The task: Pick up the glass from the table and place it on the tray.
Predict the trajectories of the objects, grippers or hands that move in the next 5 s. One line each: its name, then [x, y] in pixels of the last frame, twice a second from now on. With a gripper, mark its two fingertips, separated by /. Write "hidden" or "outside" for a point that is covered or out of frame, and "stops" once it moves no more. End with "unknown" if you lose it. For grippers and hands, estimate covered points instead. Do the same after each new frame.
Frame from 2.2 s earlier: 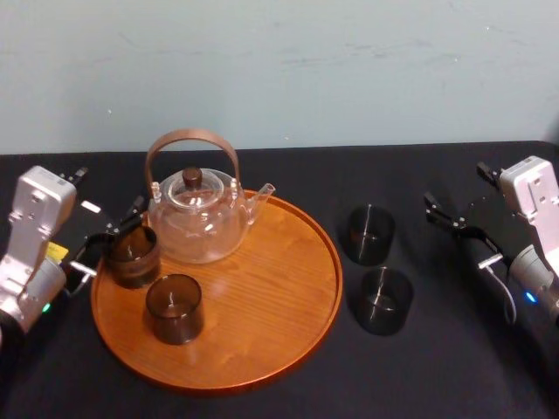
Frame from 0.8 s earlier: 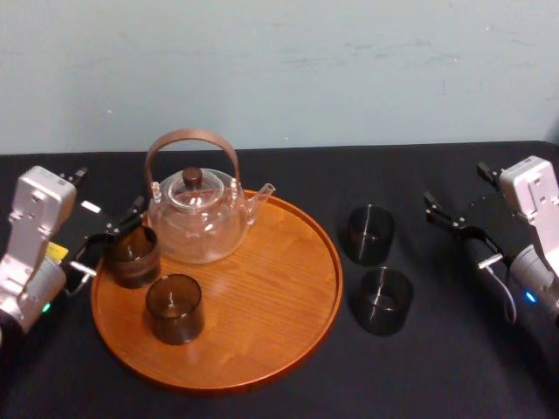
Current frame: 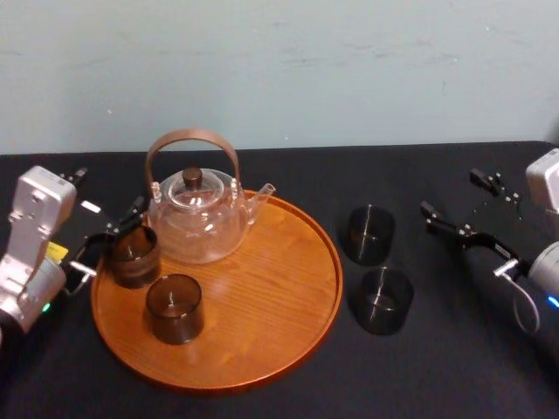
robot's right gripper: [425, 203]/[471, 175] [421, 248]/[459, 213] [414, 281]/[445, 240] [401, 299]/[427, 254] [397, 304]/[424, 262] [393, 317]/[419, 276] [387, 316]/[412, 277] [378, 310]/[403, 272] [369, 301]/[395, 265] stops

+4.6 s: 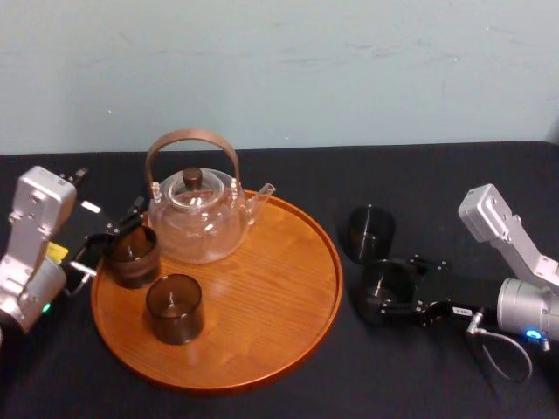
smoky glass cup: [384, 292] [385, 292] [371, 278] [357, 263] [318, 272] [274, 287] [263, 297] [263, 307] [263, 312] stops
robot's right gripper: [369, 299]/[392, 265] [369, 298]/[393, 265] [370, 279]/[393, 245] [350, 268]/[369, 230] [297, 278]/[314, 237] [255, 298]/[270, 254] [248, 309]/[265, 266] [247, 317]/[264, 275] [248, 323]/[265, 282] stops

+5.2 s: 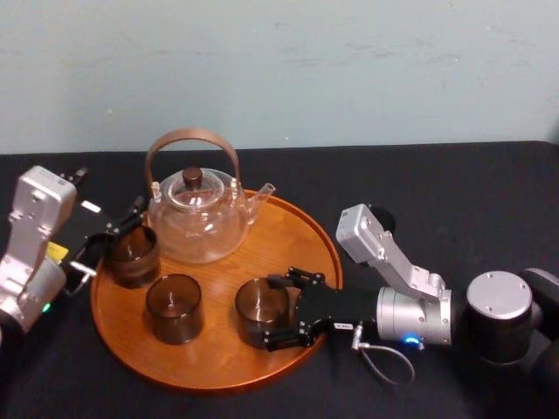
robot's right gripper: [248, 326]/[267, 281] [272, 327]/[290, 281] [316, 312]/[336, 265] [361, 267]/[391, 232] [395, 235]/[431, 210] [395, 248]/[431, 226] [382, 253]/[416, 228] [369, 244]/[402, 220] [361, 242]/[395, 218] [353, 239]/[386, 215] [352, 238]/[385, 214]

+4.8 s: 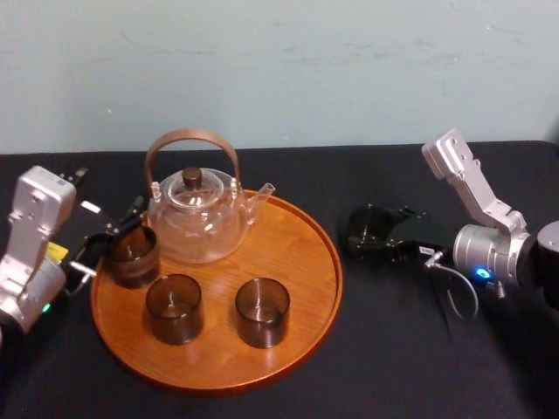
smoky glass cup: [369, 235] [369, 235] [370, 235] [373, 217] [358, 201] [323, 207] [302, 224] [294, 238] [293, 245] stops
robot's right gripper: [352, 238]/[385, 214] [353, 237]/[383, 215] [353, 237]/[383, 215] [364, 226]/[394, 203] [343, 202]/[371, 175] [305, 211]/[330, 181] [283, 233]/[307, 202] [278, 245]/[301, 215] [277, 254]/[300, 224] [277, 256]/[300, 226] [277, 260]/[302, 228]

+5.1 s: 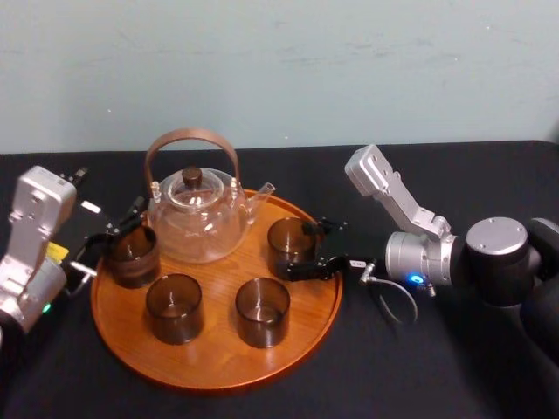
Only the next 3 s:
robot's right gripper: [277, 260]/[302, 227] [282, 258]/[307, 226] [312, 264]/[336, 229] [351, 234]/[381, 201] [394, 192]/[436, 169] [404, 206]/[448, 185] [401, 208]/[445, 187]

